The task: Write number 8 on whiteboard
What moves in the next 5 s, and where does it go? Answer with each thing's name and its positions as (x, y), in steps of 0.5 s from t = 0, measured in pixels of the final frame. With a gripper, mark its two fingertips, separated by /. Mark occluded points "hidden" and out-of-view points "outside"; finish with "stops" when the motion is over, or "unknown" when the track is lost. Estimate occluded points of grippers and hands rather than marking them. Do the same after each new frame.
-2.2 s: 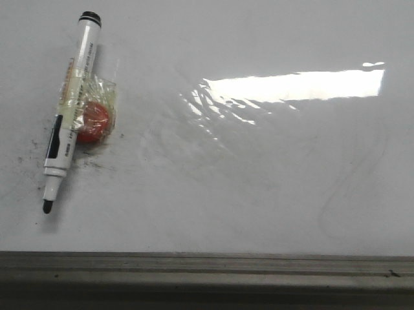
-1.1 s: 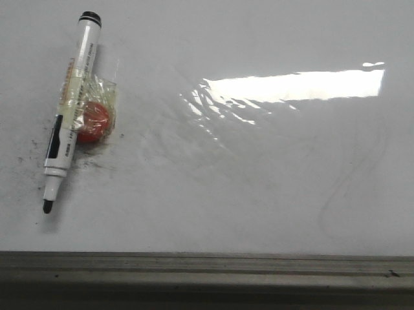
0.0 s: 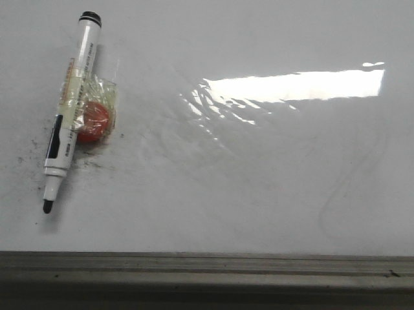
white marker with taped red magnet: (76, 111) (76, 111) (76, 111) (76, 111) (72, 111) (69, 111) (65, 111) (64, 111) stops

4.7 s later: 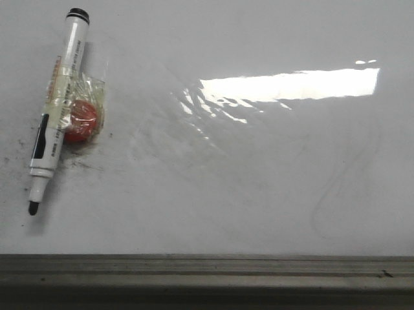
white marker with taped red magnet: (63, 110) (60, 110) (60, 110) (60, 110) (61, 110) (61, 110) (61, 110) (65, 109) (64, 109) (44, 102) (55, 99)
left gripper: outside outside outside outside outside outside (34, 169)/(0, 200) (60, 165)/(16, 199) (58, 157)/(27, 180) (49, 159)/(23, 170) (42, 178)/(23, 172)

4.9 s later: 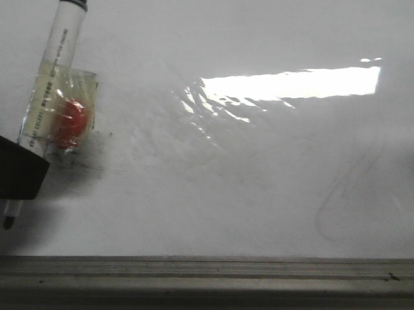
white marker with taped red magnet: (52, 105) (67, 76) (66, 55) (65, 40) (62, 45) (60, 47) (58, 47) (119, 31) (196, 12) (257, 0) (292, 0)
left gripper: (42, 181)/(22, 178) (43, 166)/(28, 147) (42, 152)/(28, 131) (40, 143)/(28, 120) (33, 156)/(25, 130) (31, 159)/(23, 133) (31, 157)/(24, 130) outside outside outside outside
right gripper: outside outside outside outside (5, 0)/(116, 0) (0, 14)/(100, 15) (15, 15)/(80, 17) outside outside outside outside

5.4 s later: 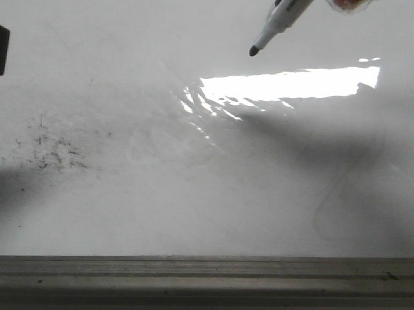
white marker with taped red magnet: (320, 0) (321, 0) (320, 0) (318, 0) (319, 0) (322, 0) (330, 0) (327, 0) (294, 1) (277, 3) (286, 4)
left gripper: (0, 84)/(6, 53) (0, 79)/(6, 49) (0, 76)/(6, 46) (0, 76)/(6, 45) (0, 76)/(6, 45) (0, 76)/(6, 45) (0, 76)/(6, 45) (0, 76)/(6, 45) (0, 75)/(7, 43) (0, 74)/(8, 42) (0, 80)/(8, 47)

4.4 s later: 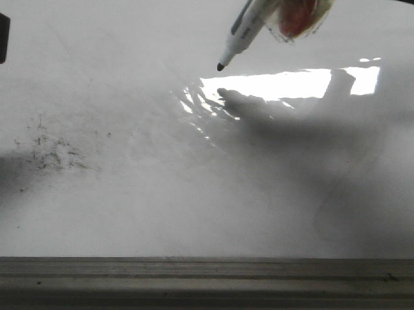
white marker with taped red magnet: (275, 3) (284, 4) (278, 8) (262, 18) (286, 29) (340, 46) (356, 54) (313, 51) (306, 48) (303, 35) (296, 5)
left gripper: (0, 72)/(8, 41) (0, 79)/(8, 46) (0, 91)/(8, 55) (0, 104)/(6, 63) stops
right gripper: outside outside outside (262, 3)/(276, 2) (290, 13)/(303, 8) (348, 26)/(360, 14) (365, 32)/(375, 19) (317, 28)/(330, 22) (308, 25)/(321, 21) (306, 24)/(319, 19) outside

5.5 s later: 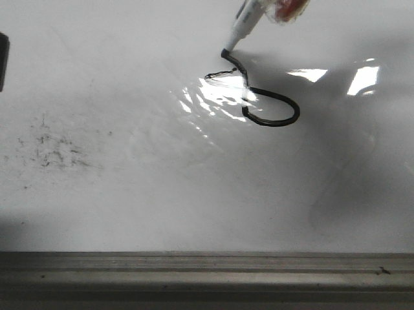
white marker with taped red magnet: (272, 0) (291, 22) (310, 44) (243, 88) (181, 122) (177, 120) (174, 118) (172, 129) (170, 138) (175, 116) (176, 96)
left gripper: (0, 105)/(6, 64) (0, 108)/(8, 64) (0, 111)/(9, 64) (21, 133)/(47, 74) (65, 176)/(100, 105) (121, 196)/(133, 132) (160, 175)/(143, 130) (166, 183)/(144, 140) (164, 195)/(142, 151) (161, 189)/(138, 147) (160, 181)/(135, 141)
right gripper: outside outside (316, 26)/(333, 16) (235, 71)/(255, 47) (163, 110)/(185, 73) (159, 105)/(182, 71) (156, 100)/(180, 68) (156, 106)/(180, 74) (157, 114)/(181, 81) outside outside

